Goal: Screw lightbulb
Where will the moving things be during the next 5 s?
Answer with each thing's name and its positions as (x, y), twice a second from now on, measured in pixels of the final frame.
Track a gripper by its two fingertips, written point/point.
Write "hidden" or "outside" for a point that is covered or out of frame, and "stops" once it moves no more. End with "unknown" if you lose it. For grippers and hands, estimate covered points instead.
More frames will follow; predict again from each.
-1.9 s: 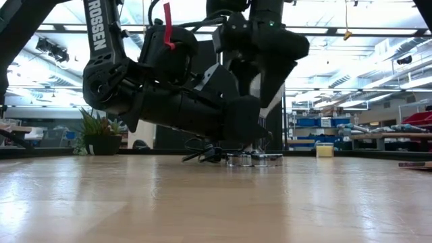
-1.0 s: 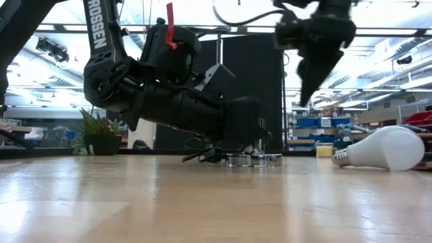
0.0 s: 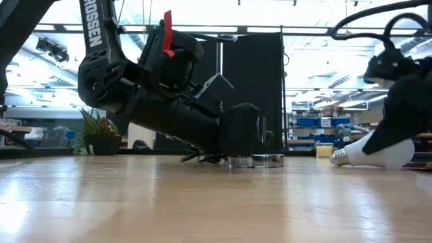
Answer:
white light bulb: (375, 148) (359, 125) (343, 101) (305, 87) (275, 84) (260, 92) (259, 92) (266, 85) (268, 84) (270, 79) (265, 68)
chrome lamp base with socket: (254, 148) (254, 148) (254, 148) (254, 148) (254, 148) (247, 148) (240, 148) (245, 143) (238, 140) (242, 143) (244, 146)
black power cord: (203, 153) (203, 153) (202, 153) (202, 153) (202, 153) (199, 153) (197, 153) (200, 152) (188, 152) (192, 152) (193, 152)
robot's left gripper: (250, 152)/(265, 153) (249, 149)/(265, 149) (249, 149)/(264, 151) (249, 150)/(264, 151) (249, 149)/(264, 151) (249, 149)/(264, 150) (249, 148)/(264, 149) (252, 114)/(267, 116) (245, 110)/(261, 114) (247, 113)/(262, 117) (248, 104)/(267, 108)
robot's right gripper: (365, 152)/(367, 150) (359, 158)/(357, 156) (345, 124)/(336, 127) (286, 69)/(283, 80) (267, 82)/(260, 89) (263, 99)/(257, 106) (254, 96)/(247, 104) (267, 92)/(260, 99) (264, 89)/(260, 98) (264, 83)/(260, 95) (261, 69)/(259, 82)

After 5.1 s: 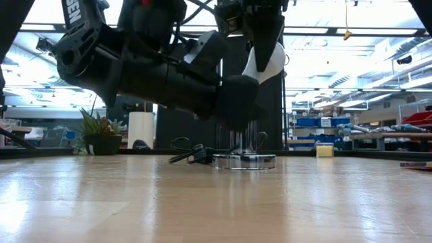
white light bulb: (263, 66) (261, 63) (250, 58) (250, 72) (249, 77) (250, 81) (252, 85) (253, 88) (253, 90) (257, 92) (257, 94)
black power cord: (193, 152) (193, 152) (193, 152) (193, 152) (195, 152) (195, 152) (194, 152) (193, 152) (191, 152) (186, 152) (177, 153)
robot's left gripper: (246, 109)/(266, 113) (238, 79)/(258, 86) (230, 76)/(251, 82) (230, 85)/(252, 84) (232, 118)/(254, 118) (225, 101)/(249, 101) (229, 128)/(251, 127) (246, 138)/(266, 137) (248, 137)/(263, 137) (243, 118)/(266, 118) (228, 130)/(254, 132)
robot's right gripper: (261, 70)/(260, 83) (256, 69)/(258, 82) (237, 57)/(242, 73) (245, 74)/(242, 84) (245, 81)/(242, 89) (242, 83)/(239, 91) (245, 84)/(240, 91) (249, 101)/(244, 107) (238, 95)/(232, 103) (255, 103)/(249, 107) (254, 104)/(249, 108)

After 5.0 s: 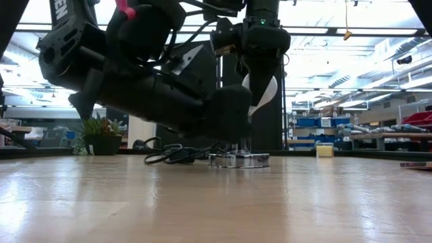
white light bulb: (257, 94) (257, 94) (259, 81) (279, 80) (276, 85) (261, 84) (253, 78) (253, 87) (254, 85) (258, 86) (259, 85)
chrome lamp base with socket: (239, 147) (238, 147) (241, 144) (246, 144) (250, 142) (251, 141) (251, 142) (252, 145) (255, 146) stops
black power cord: (177, 153) (177, 153) (180, 153) (185, 153) (188, 153) (189, 153) stops
robot's left gripper: (228, 130)/(254, 132) (231, 136)/(250, 139) (237, 134)/(252, 135) (245, 134)/(259, 135) (245, 132)/(259, 132) (245, 131)/(260, 131) (246, 132)/(261, 132) (248, 133)/(262, 134) (252, 133)/(266, 134) stops
robot's right gripper: (254, 104)/(249, 108) (254, 104)/(249, 108) (257, 88)/(252, 95) (292, 87)/(284, 94) (289, 97)/(282, 103) (271, 94)/(267, 101) (242, 79)/(238, 87) (256, 99)/(237, 102) (260, 98)/(235, 100) (258, 106)/(248, 109) (248, 104)/(249, 109)

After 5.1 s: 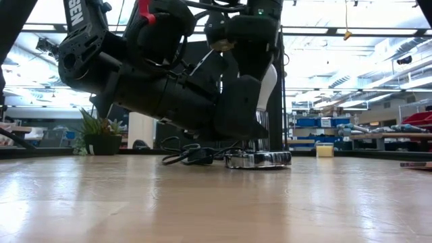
robot's right gripper: (245, 104)/(249, 108) (238, 104)/(252, 109) (240, 103)/(249, 110) (243, 91)/(248, 100) (242, 54)/(242, 67) (293, 54)/(254, 52) (289, 91)/(246, 84) (277, 95)/(234, 84) (276, 107)/(237, 97) (269, 104)/(241, 99) (266, 83)/(240, 83)

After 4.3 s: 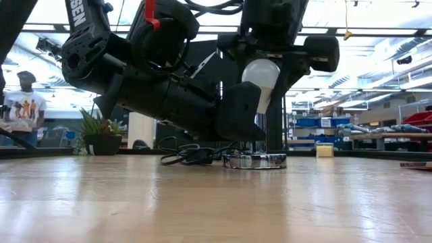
white light bulb: (261, 86) (261, 80) (262, 73) (263, 73) (264, 77) (264, 80) (263, 83) (261, 81) (259, 80) (255, 79) (250, 80)
chrome lamp base with socket: (254, 146) (257, 147) (260, 147) (262, 146) (263, 145) (263, 144) (260, 141) (258, 139) stops
black power cord: (191, 153) (194, 153) (196, 153) (198, 153) (200, 153) (200, 153) (196, 153) stops
robot's left gripper: (249, 138)/(263, 137) (249, 138)/(263, 137) (251, 137)/(265, 138) (265, 133)/(278, 135) (265, 128)/(278, 128) (260, 131)/(274, 130) (256, 131)/(270, 129) (253, 130)/(268, 127) (254, 128)/(268, 125) (253, 126)/(268, 122) (252, 130)/(267, 128)
robot's right gripper: (270, 105)/(241, 99) (256, 84)/(232, 82) (273, 83)/(240, 82) (289, 80)/(251, 80) (280, 90)/(245, 92) (274, 95)/(249, 100) (262, 96)/(252, 102) (251, 96)/(257, 103) (244, 94)/(261, 104) (246, 90)/(261, 106) (266, 94)/(263, 107)

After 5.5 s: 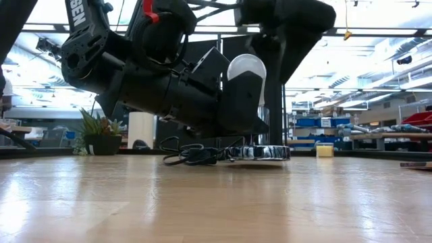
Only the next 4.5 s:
white light bulb: (248, 80) (248, 83) (250, 84) (249, 84) (251, 79) (260, 57) (267, 47) (266, 64) (266, 66) (264, 71)
chrome lamp base with socket: (257, 138) (257, 144) (259, 147) (259, 147) (259, 146) (260, 145) (263, 140) (266, 130) stops
black power cord: (194, 153) (194, 153) (194, 153) (194, 153) (195, 153) (195, 153) (198, 153) (204, 153) (206, 153) (201, 153)
robot's left gripper: (252, 131)/(267, 129) (252, 136)/(266, 134) (254, 137)/(268, 137) (255, 136)/(269, 136) (255, 135)/(269, 135) (255, 135)/(269, 134) (258, 129)/(272, 129) (260, 121)/(274, 119) (264, 121)/(278, 118) (260, 121)/(275, 120)
robot's right gripper: (283, 82)/(261, 87) (290, 82)/(256, 83) (283, 87)/(246, 86) (268, 93)/(232, 93) (260, 99)/(234, 97) (271, 51)/(246, 62) (278, 48)/(256, 64) (268, 73)/(251, 81) (273, 73)/(248, 79) (264, 89)/(248, 92)

